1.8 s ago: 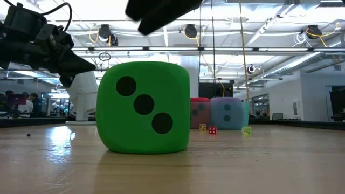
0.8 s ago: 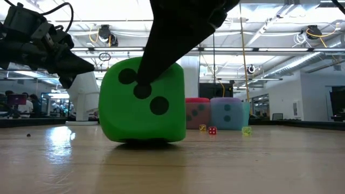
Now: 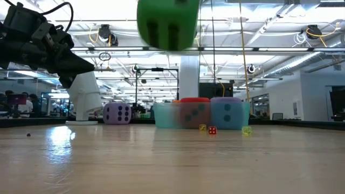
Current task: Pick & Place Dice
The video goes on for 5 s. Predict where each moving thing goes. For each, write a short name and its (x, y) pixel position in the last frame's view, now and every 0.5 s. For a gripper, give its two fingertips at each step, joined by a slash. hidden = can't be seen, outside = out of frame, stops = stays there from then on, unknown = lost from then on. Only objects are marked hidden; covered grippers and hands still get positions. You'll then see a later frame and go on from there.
large green foam die: (168, 18) (194, 20) (220, 21) (234, 38) (219, 46) (215, 81) (213, 90) (212, 99) (218, 108) hidden hidden
robot's left gripper: (94, 69)/(94, 67) (94, 69)/(94, 67) (95, 67)/(94, 66) (97, 60)/(96, 58) stops
robot's right gripper: outside outside (233, 8)/(232, 10) (248, 26)/(247, 27) (231, 30)/(231, 31) (218, 62)/(218, 63) (211, 75)/(211, 75) (209, 85)/(209, 84) (213, 94)/(213, 93) (217, 99)/(216, 93) (185, 40)/(187, 40)

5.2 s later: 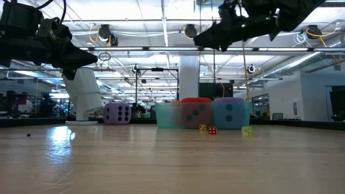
robot's left gripper: (98, 60)/(97, 59) (98, 60)/(97, 59) (97, 59)/(96, 58) (92, 64)/(91, 64) (87, 60)/(87, 60) (97, 57)/(97, 57) (98, 52)/(98, 51) (99, 47)/(99, 46) (100, 20)/(100, 19) (126, 48)/(126, 48) (123, 88)/(123, 88)
robot's right gripper: (193, 37)/(194, 41) (197, 43)/(196, 44) (197, 49)/(197, 49) (198, 37)/(198, 37) (199, 30)/(199, 31) (199, 34)/(199, 34) (203, 41)/(202, 42) (206, 21)/(206, 21) (211, 9)/(211, 9) (217, 34)/(217, 34) (222, 39)/(222, 39)

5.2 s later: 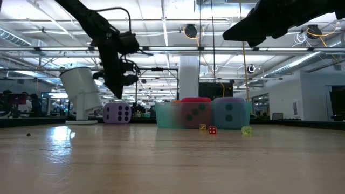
large purple foam die: (117, 114) (128, 111) (140, 111) (150, 113) (150, 113) (146, 113) (135, 112) (127, 111) stops
robot's left gripper: (120, 97)/(121, 97) (120, 107)/(120, 107) (132, 75)/(132, 75) (146, 90)/(146, 90) (152, 101)/(152, 101) (149, 111)/(149, 111) (137, 104)/(137, 104) (134, 72)/(134, 72) (105, 15)/(105, 15) (96, 48)/(95, 48) (94, 49)/(94, 49)
robot's right gripper: (221, 38)/(221, 38) (219, 33)/(219, 33) (218, 30)/(218, 30) (217, 25)/(217, 25) (216, 25)/(216, 25) (214, 28)/(214, 28) (214, 29)/(214, 29) (215, 31)/(215, 31) (208, 31)/(207, 34) (149, 50)/(149, 49) (123, 81)/(128, 69)

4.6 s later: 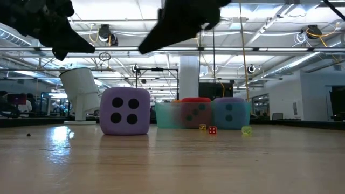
large purple foam die: (125, 111) (125, 111) (125, 109) (124, 98) (127, 82) (138, 40) (165, 50) (171, 75) (170, 82) (169, 89) (169, 93)
robot's left gripper: (95, 50)/(95, 50) (94, 49)/(94, 49) (94, 48)/(94, 48) (93, 48)/(93, 48) (93, 47)/(92, 47) (88, 44)/(88, 44) (87, 43)/(87, 42) (88, 41)/(88, 40) stops
robot's right gripper: (139, 52)/(140, 50) (128, 93)/(131, 77) (127, 109)/(130, 97) (128, 106)/(129, 101) (132, 57)/(132, 55) (143, 33)/(143, 32) (175, 20)/(176, 20) (173, 55)/(173, 55) (170, 67)/(170, 67) (179, 71)/(179, 71) (188, 79)/(188, 79)

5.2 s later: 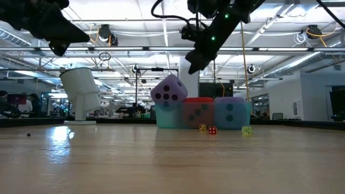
large purple foam die: (169, 93) (169, 93) (169, 93) (168, 98) (165, 99) (169, 98) (171, 100) (172, 103) (173, 104) (175, 104) (175, 106)
translucent teal bin: (203, 116) (203, 116) (203, 116) (201, 116) (198, 116) (204, 116) (207, 116) (209, 116) (212, 116) (214, 116) (215, 116)
large red foam die: (198, 113) (198, 113) (198, 113) (197, 113) (194, 113) (201, 113) (205, 113) (207, 112) (209, 112) (212, 112) (213, 112)
large purple foam die: (230, 113) (230, 113) (230, 113) (230, 113) (227, 113) (234, 113) (239, 113) (243, 113) (246, 113) (249, 113) (251, 113)
robot's right gripper: (191, 72)/(191, 72) (166, 55)/(166, 55) (166, 70)/(166, 70) (172, 101)/(172, 101) (177, 111)/(177, 111) (185, 113)/(185, 113) (192, 121)/(192, 121) (195, 124)/(195, 124) (179, 89)/(179, 89) (172, 80)/(172, 80) (178, 97)/(178, 97)

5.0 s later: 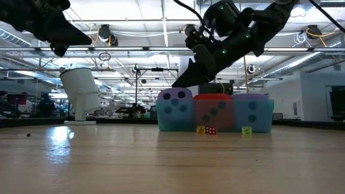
large purple foam die: (175, 107) (176, 108) (178, 110) (185, 110) (189, 110) stops
translucent teal bin: (215, 116) (216, 116) (217, 116) (224, 116) (227, 116) stops
large red foam die: (213, 112) (215, 112) (216, 112) (223, 112) (227, 112) stops
large purple foam die: (251, 113) (252, 113) (254, 113) (260, 113) (263, 113) stops
robot's left gripper: (91, 42)/(91, 41) (92, 40)/(92, 40) (92, 40)/(92, 40) (92, 40)/(92, 40) (92, 41)/(92, 40) (89, 27)/(88, 27) (85, 21)/(85, 21) (76, 11)/(76, 11) (75, 10)/(74, 9) (75, 22)/(74, 22) (75, 24)/(75, 24)
robot's right gripper: (179, 98)/(179, 98) (196, 119)/(196, 119) (201, 124)/(201, 124) (184, 85)/(185, 85) (200, 2)/(197, 8) (240, 27)/(240, 28) (246, 32)/(246, 32) (246, 32)/(246, 32) (246, 32)/(246, 32) (247, 41)/(247, 41) (255, 64)/(255, 64)

